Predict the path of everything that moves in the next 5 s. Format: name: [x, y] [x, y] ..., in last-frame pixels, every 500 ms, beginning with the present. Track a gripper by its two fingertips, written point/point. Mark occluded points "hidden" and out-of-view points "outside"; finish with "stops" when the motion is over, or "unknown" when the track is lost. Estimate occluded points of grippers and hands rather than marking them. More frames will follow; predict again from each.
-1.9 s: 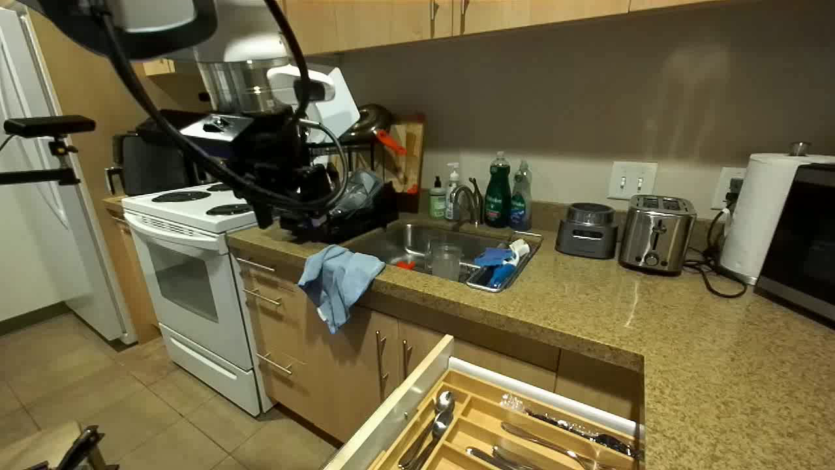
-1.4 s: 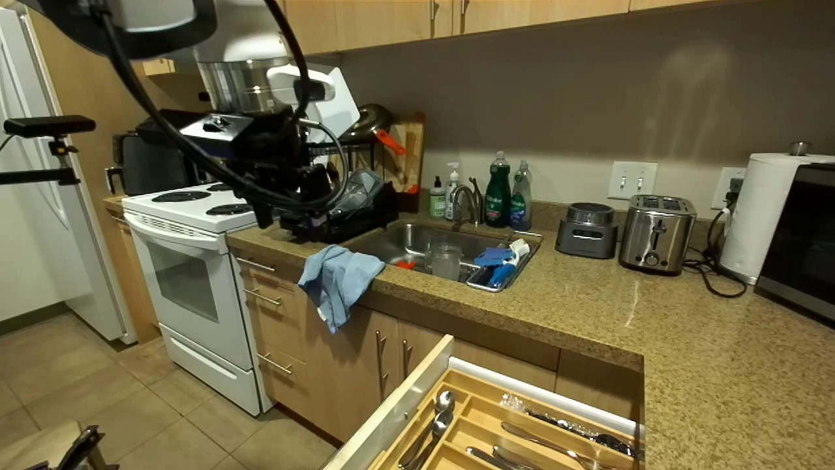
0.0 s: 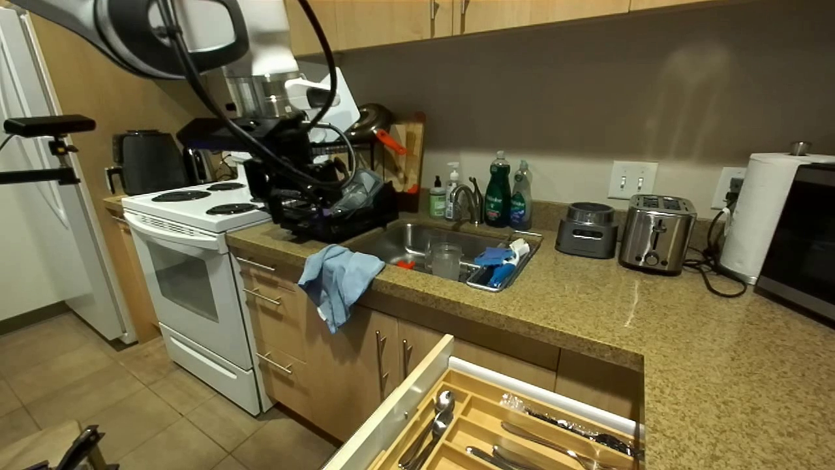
gripper: [326, 229]/[283, 223] [341, 241]/[304, 235] [367, 265]/[335, 257] [390, 293]/[357, 286] [392, 325]/[359, 318] [403, 346]/[369, 339] [423, 348]/[390, 341] [429, 357]/[397, 349] [430, 358]/[401, 348] [431, 358]/[402, 347] [436, 357]/[408, 346]

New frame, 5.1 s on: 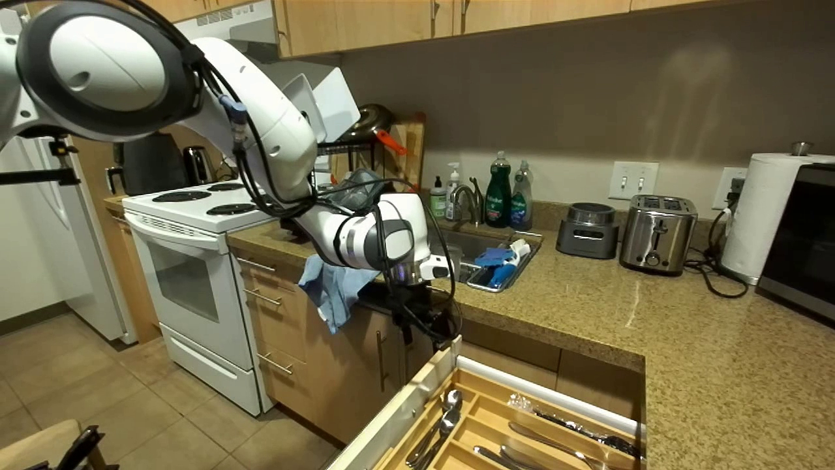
gripper: [438, 357]/[410, 345] [442, 358]/[416, 342] [446, 359]/[421, 342] [444, 356]/[418, 340] [444, 356]/[418, 340] [431, 362]/[405, 346] [400, 380]/[372, 363] [375, 386]/[344, 371] [383, 386]/[350, 371] [381, 389]/[348, 375] [387, 406]/[352, 394]

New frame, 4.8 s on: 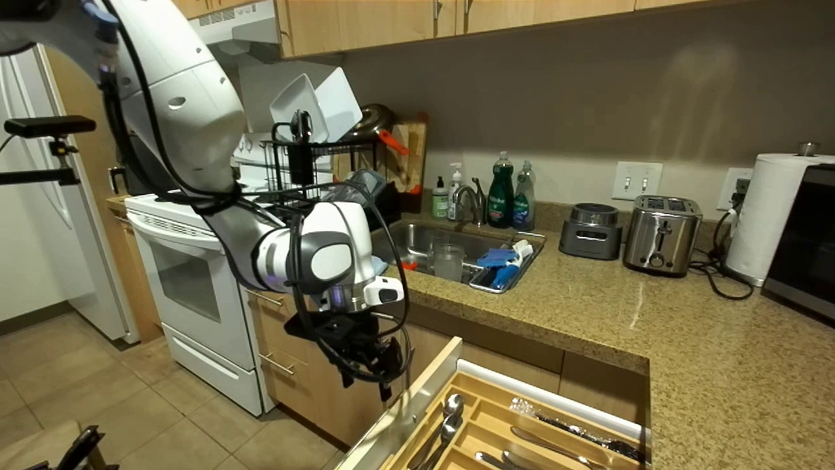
wooden cutlery drawer: [505, 430] [505, 430] [506, 430] [507, 430] [508, 430] [521, 432] [541, 436] stops
gripper: [385, 398]/[350, 386] [391, 412]/[357, 401] [393, 413]/[361, 403] [399, 419]/[368, 409] [402, 423]/[372, 413] [416, 429]/[388, 418] [459, 431]/[428, 419] [465, 417]/[434, 407] [410, 378]/[388, 365] [358, 387]/[343, 370] [373, 404]/[358, 393]

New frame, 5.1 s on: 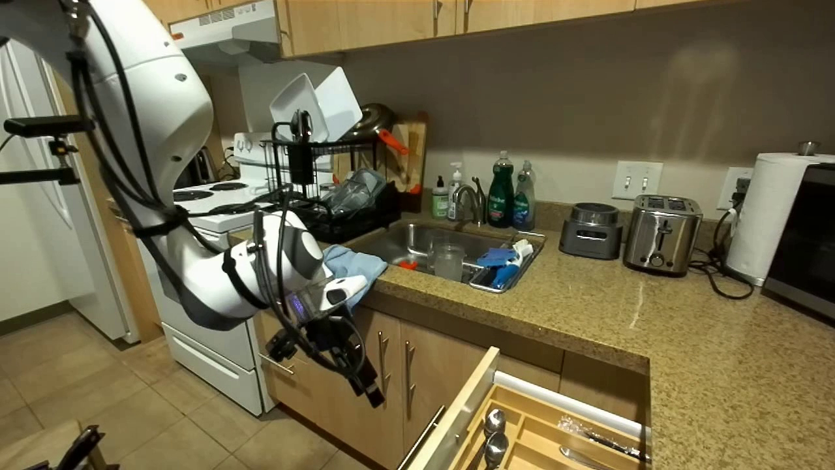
gripper: [379, 404]/[364, 394] [399, 388]/[390, 393] [396, 378]/[392, 391] [407, 395]/[406, 411] [421, 416]/[422, 436] [430, 414]/[430, 442] [434, 406]/[434, 442] [418, 410]/[418, 447] [417, 409]/[417, 445] [426, 401]/[425, 435] [426, 400]/[425, 434]

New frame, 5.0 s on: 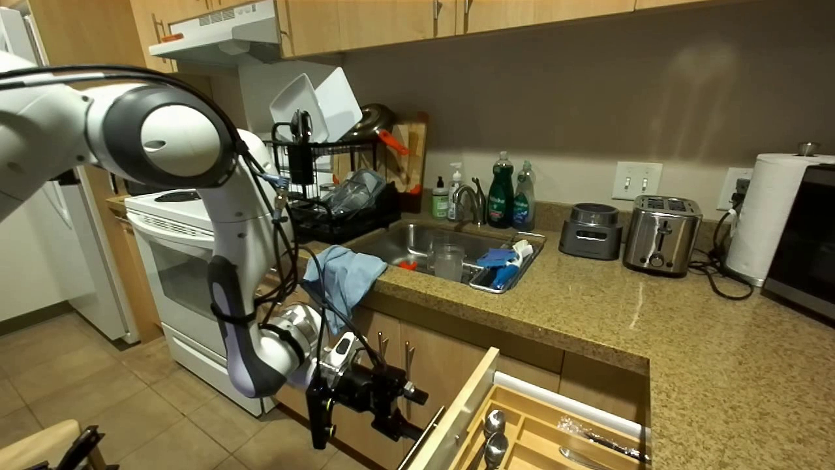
wooden cutlery drawer: [544, 436] [544, 436] [544, 436] [544, 436] [544, 436] [544, 436] [546, 436] [550, 437] [556, 438] [568, 440] [584, 442]
gripper: [426, 400]/[425, 434] [425, 400]/[424, 433] [422, 403]/[420, 436] [425, 414]/[422, 446] [439, 420]/[438, 453] [450, 426]/[449, 459] [451, 427]/[449, 460] [453, 431]/[452, 469] [463, 437]/outside [474, 442]/outside [494, 452]/outside

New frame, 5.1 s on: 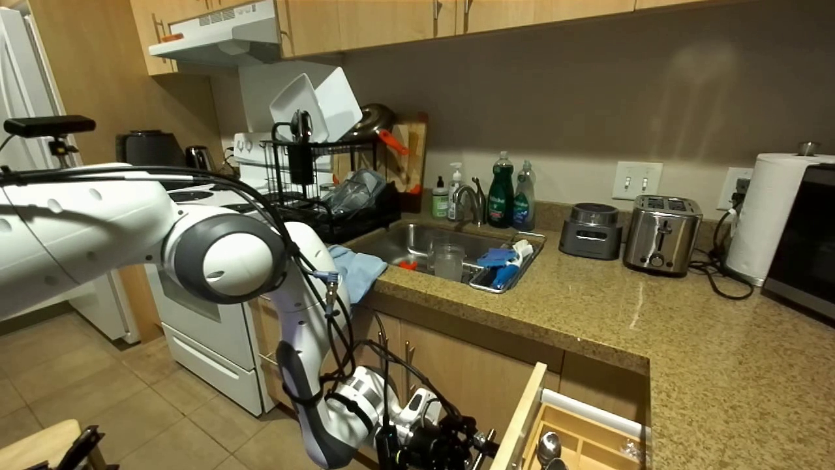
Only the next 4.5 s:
wooden cutlery drawer: [588, 443] [603, 445] [617, 447] [623, 449] [628, 450] stops
gripper: [500, 454]/outside [518, 462]/outside outside outside outside outside [529, 440]/outside [545, 448]/outside outside outside

